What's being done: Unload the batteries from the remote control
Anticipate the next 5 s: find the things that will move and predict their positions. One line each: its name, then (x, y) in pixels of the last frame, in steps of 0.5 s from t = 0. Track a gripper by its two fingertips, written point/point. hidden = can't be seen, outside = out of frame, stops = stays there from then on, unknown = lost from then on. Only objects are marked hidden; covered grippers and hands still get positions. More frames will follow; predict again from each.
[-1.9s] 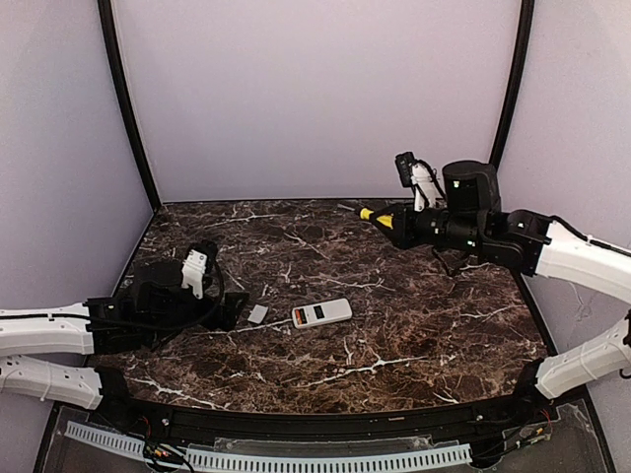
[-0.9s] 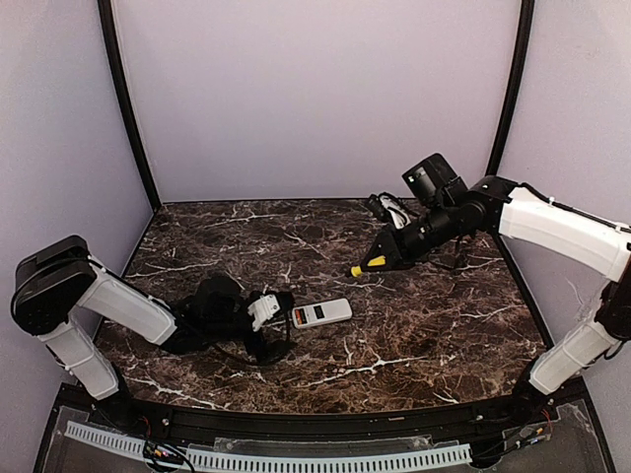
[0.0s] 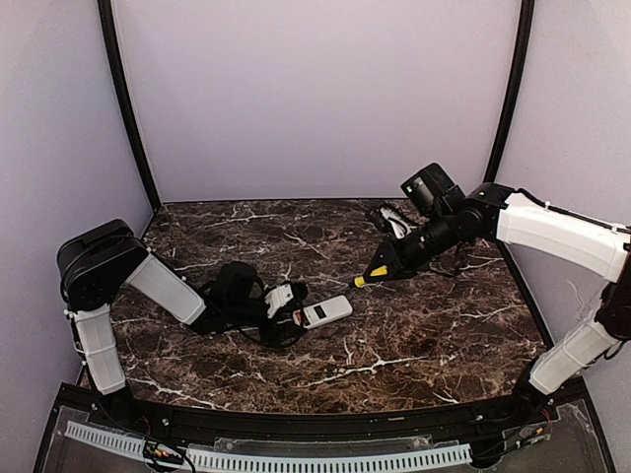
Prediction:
white remote control: (322, 312) (326, 326) (346, 354) stops
yellow-handled screwdriver: (366, 278) (374, 288) (372, 309) (356, 320) (343, 331) (343, 334) (340, 338) (336, 339) (333, 341) stops
orange battery: (299, 318) (303, 332) (319, 359) stops
black and green battery: (304, 317) (308, 331) (324, 358) stops
left gripper: (306, 330)/(302, 307) (309, 344)/(304, 321) (316, 370)/(315, 346) (314, 378)/(312, 349) (311, 375)/(306, 348) (310, 371)/(306, 348) (310, 370)/(307, 349) stops
right gripper: (367, 282)/(364, 274) (376, 291)/(372, 284) (375, 312)/(369, 306) (359, 322)/(353, 316) (347, 332)/(341, 327) (347, 335)/(339, 331) (343, 338)/(335, 335) (340, 339)/(332, 336) (337, 341)/(328, 339) stops

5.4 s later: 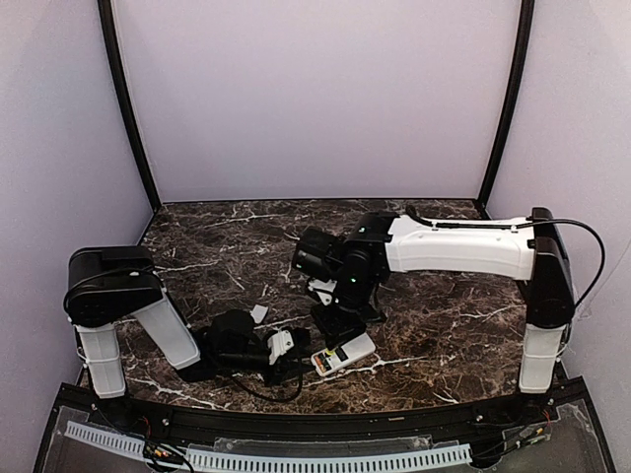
yellow-handled screwdriver: (331, 346) (337, 345) (342, 344) (345, 344) (344, 342) (344, 340) (345, 331) (347, 325) (353, 324) (363, 328) (359, 334)
right gripper: (335, 346)/(327, 344) (341, 345)/(333, 342) (347, 345)/(339, 341) (350, 345)/(342, 341) (349, 344)/(341, 339) (348, 342)/(341, 337) (349, 333)/(343, 328) (351, 327)/(344, 322) (357, 326)/(350, 321) (367, 330)/(360, 325) (363, 336)/(355, 332)

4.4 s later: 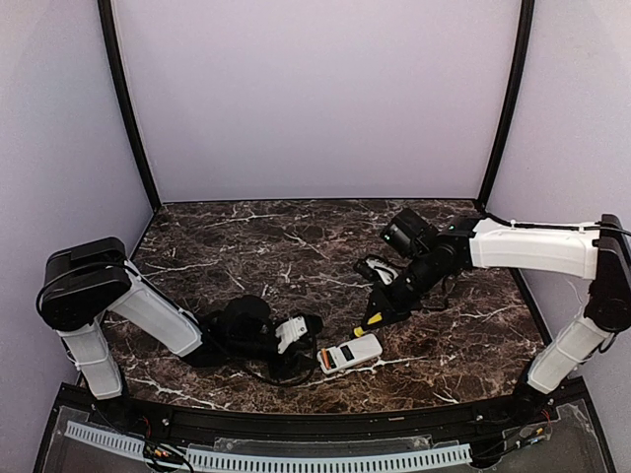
yellow-handled screwdriver: (364, 327) (359, 334) (356, 340) (354, 342) (351, 342) (347, 339) (354, 337) (356, 333) (350, 336) (348, 338) (346, 340)
orange battery: (324, 360) (324, 360) (324, 360) (324, 361) (321, 361) (308, 357) stops
right gripper: (368, 329)/(361, 324) (363, 336)/(356, 331) (359, 342)/(352, 337) (357, 344)/(350, 340) (354, 344)/(347, 339) (351, 342)/(343, 336) (358, 338)/(350, 334) (360, 334)/(352, 330) (355, 337)/(346, 333) (353, 339)/(344, 335) (351, 340)/(342, 337)

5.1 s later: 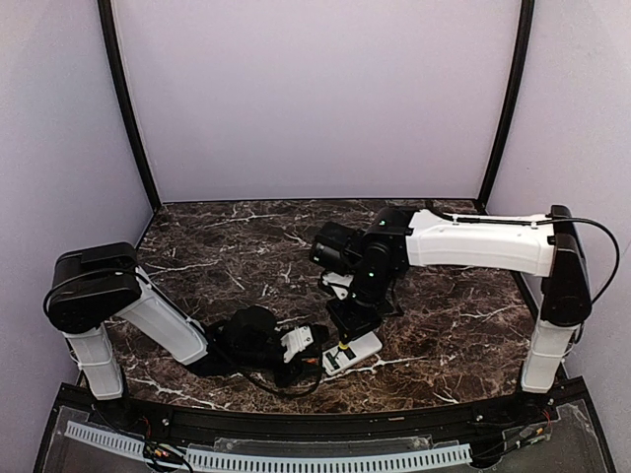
yellow-handled screwdriver: (345, 341) (344, 343) (345, 344) (348, 342) (352, 341) (356, 338) (356, 341) (356, 341) (356, 339) (354, 335) (347, 325)
right gripper: (350, 341)/(340, 338) (349, 342)/(339, 340) (350, 344)/(340, 342) (353, 343)/(344, 340) (357, 342)/(348, 338) (361, 339)/(352, 335) (361, 342)/(352, 338) (360, 342)/(352, 338) (359, 340)/(352, 336) (358, 337)/(350, 332) (350, 327)/(343, 322)

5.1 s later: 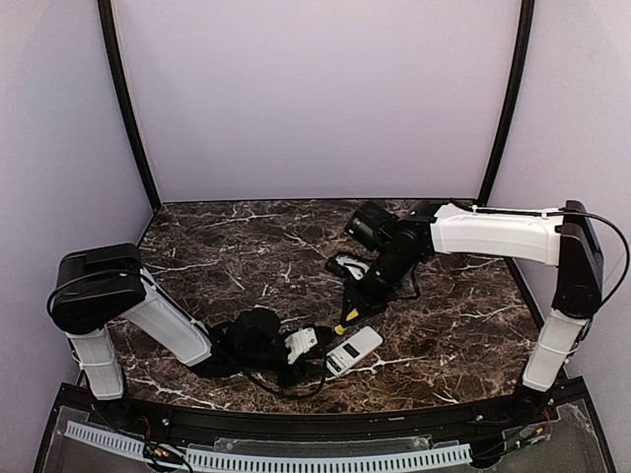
yellow-handled screwdriver: (345, 323) (351, 327) (353, 334) (362, 336) (358, 341) (357, 345) (355, 342) (343, 325) (343, 314) (334, 284) (324, 279)
black and green battery: (334, 365) (335, 366) (340, 369) (340, 369) (340, 368) (335, 365) (331, 364) (320, 369) stops
left gripper: (327, 371)/(326, 354) (326, 371)/(325, 354) (327, 372)/(325, 355) (327, 372)/(326, 354) (329, 371)/(328, 354) (331, 371)/(330, 355) (331, 371)/(330, 355) (327, 371)/(326, 353) (322, 360)/(315, 340) (290, 332)/(274, 310) (277, 323)/(266, 299)
right gripper: (349, 325)/(341, 320) (355, 329)/(347, 324) (357, 335)/(350, 331) (366, 338)/(358, 334) (363, 342)/(354, 338) (361, 346)/(352, 342) (359, 344)/(351, 339) (347, 327)/(339, 322) (347, 316)/(339, 311) (337, 287)/(331, 281) (326, 283)/(321, 276)

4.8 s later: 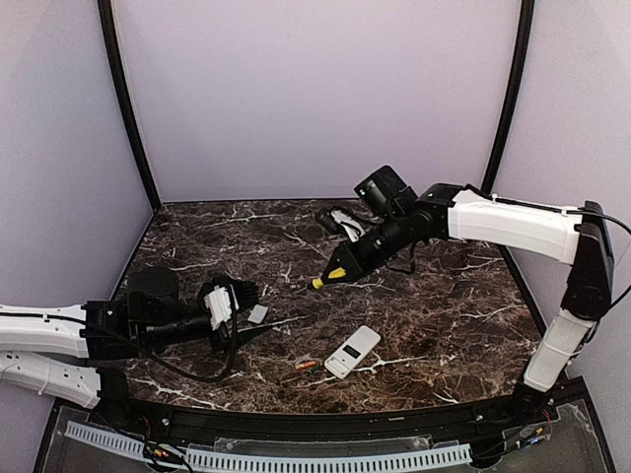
yellow-handled screwdriver: (325, 279) (321, 280) (318, 279) (317, 278) (317, 277) (312, 276) (262, 254) (210, 238) (189, 245) (184, 253) hidden
left gripper: (273, 326)/(259, 303) (286, 316)/(280, 291) (304, 299)/(300, 279) (315, 286)/(313, 273) (317, 281)/(315, 273) (313, 280)/(311, 271) (264, 258)/(259, 252) (213, 246)/(204, 242) (193, 255)/(184, 253) (188, 265)/(179, 263) (188, 274)/(178, 272)
right gripper: (327, 283)/(322, 276) (324, 284)/(319, 276) (322, 282)/(317, 274) (320, 282)/(316, 273) (319, 283)/(315, 272) (317, 287)/(313, 265) (330, 268)/(323, 256) (343, 256)/(333, 248) (349, 263)/(340, 255) (352, 268)/(343, 260) (352, 269)/(342, 261)

